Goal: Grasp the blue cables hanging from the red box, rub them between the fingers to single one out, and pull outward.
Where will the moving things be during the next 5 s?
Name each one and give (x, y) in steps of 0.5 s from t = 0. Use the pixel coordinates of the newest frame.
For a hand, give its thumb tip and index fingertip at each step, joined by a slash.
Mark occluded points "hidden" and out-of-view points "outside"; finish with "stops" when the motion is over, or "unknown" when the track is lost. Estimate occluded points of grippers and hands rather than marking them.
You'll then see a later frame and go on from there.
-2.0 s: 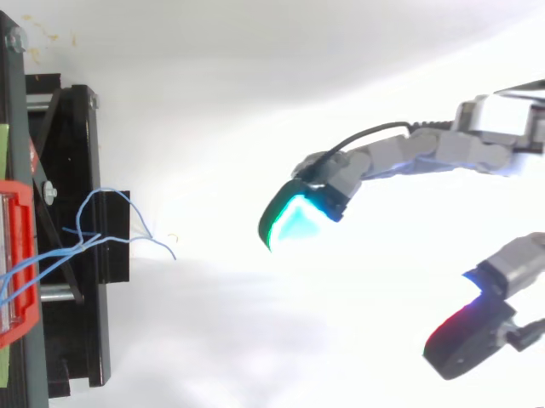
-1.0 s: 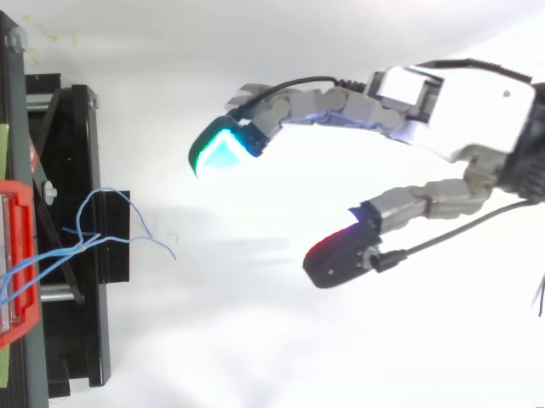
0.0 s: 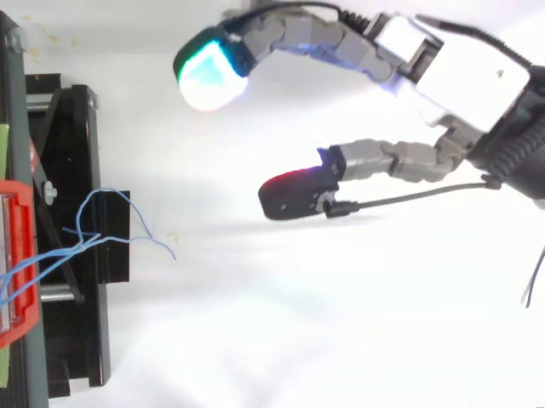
blue cables: (82, 247) (82, 247) (82, 247) (80, 247) (80, 247) (81, 248) (82, 257) (80, 271) (82, 274) (82, 276) (83, 286)
robot hand with glowing fingertips: (257, 178)/(202, 101) (186, 240)/(129, 180) (147, 260)/(100, 205) (132, 278)/(84, 222) (128, 275)/(79, 221) (125, 272)/(73, 218) (130, 278)/(80, 235) (136, 299)/(85, 267) (139, 297)/(91, 275) (135, 296)/(93, 276) (127, 309)/(98, 295)

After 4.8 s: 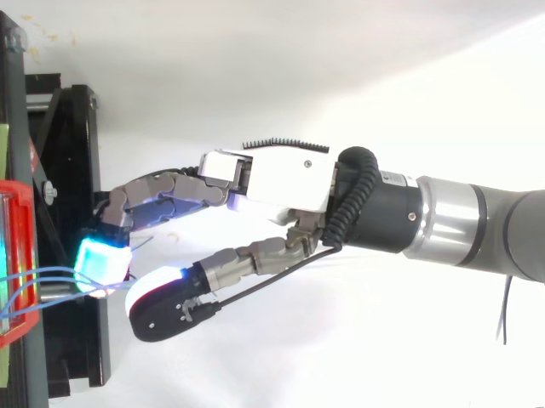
blue cables: (82, 282) (84, 291) (88, 292) (94, 295) (95, 296) (96, 296) (96, 294) (97, 293) (97, 296) stops
robot hand with glowing fingertips: (131, 305)/(98, 291) (120, 315)/(97, 302) (116, 320)/(100, 311) (128, 324)/(109, 316) (143, 327)/(124, 313) (139, 329)/(124, 315) (131, 332)/(121, 320) (122, 334)/(118, 324) (130, 336)/(121, 322) (137, 338)/(123, 319) (136, 336)/(123, 318)

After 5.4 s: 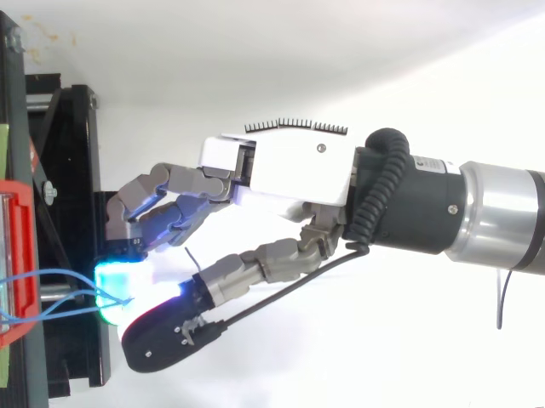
blue cables: (97, 294) (97, 292) (99, 296) (96, 295) (92, 293) (94, 298) (89, 301) (85, 303) stops
robot hand with glowing fingertips: (123, 331)/(119, 320) (123, 328)/(122, 317) (132, 338)/(120, 316) (124, 331)/(117, 315) (111, 317)/(115, 314) (122, 327)/(115, 314) (125, 326)/(112, 313) (128, 326)/(109, 312) (126, 329)/(109, 313) (124, 333)/(110, 314) (127, 336)/(110, 315)

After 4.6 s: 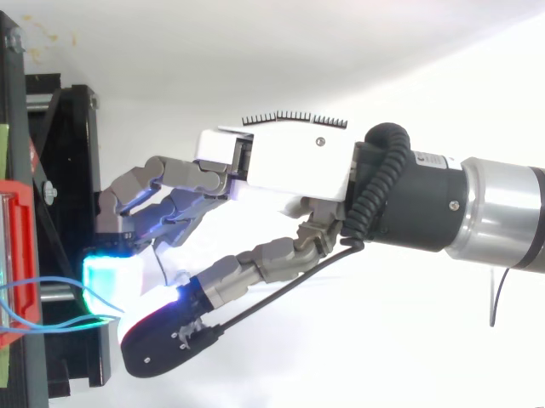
robot hand with glowing fingertips: (123, 333)/(110, 314) (127, 337)/(110, 315) (127, 337)/(111, 316) (112, 326)/(114, 316) (111, 326)/(115, 317) (108, 323)/(114, 317) (100, 307)/(113, 317) (96, 298)/(113, 317) (103, 316)/(115, 318) (115, 339)/(118, 321) (122, 345)/(119, 320)

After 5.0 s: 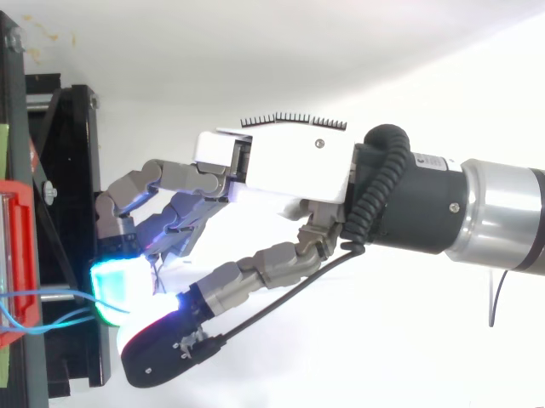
blue cables: (86, 307) (86, 303) (87, 299) (85, 291) (84, 291) (84, 293) stops
robot hand with glowing fingertips: (122, 345)/(119, 320) (114, 334)/(115, 316) (110, 327)/(111, 311) (96, 297)/(101, 306) (95, 289)/(100, 304) (95, 286)/(101, 303) (94, 287)/(100, 304) (98, 297)/(98, 305) stops

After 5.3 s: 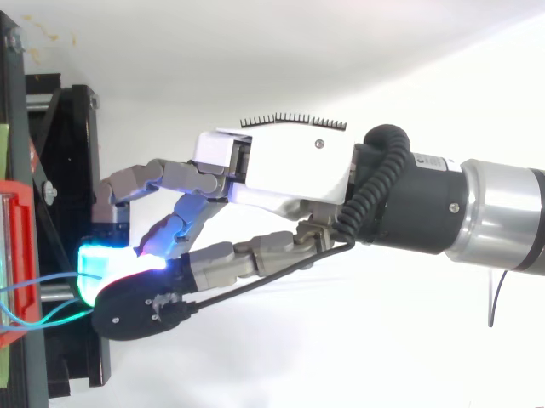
robot hand with glowing fingertips: (96, 299)/(102, 305) (89, 300)/(97, 308) (87, 304)/(97, 308) (98, 302)/(108, 305) (102, 299)/(111, 303) (106, 297)/(114, 302) (106, 297)/(116, 302) (105, 296)/(118, 303) (104, 294)/(121, 303) (107, 306)/(121, 304) (109, 315)/(122, 304)

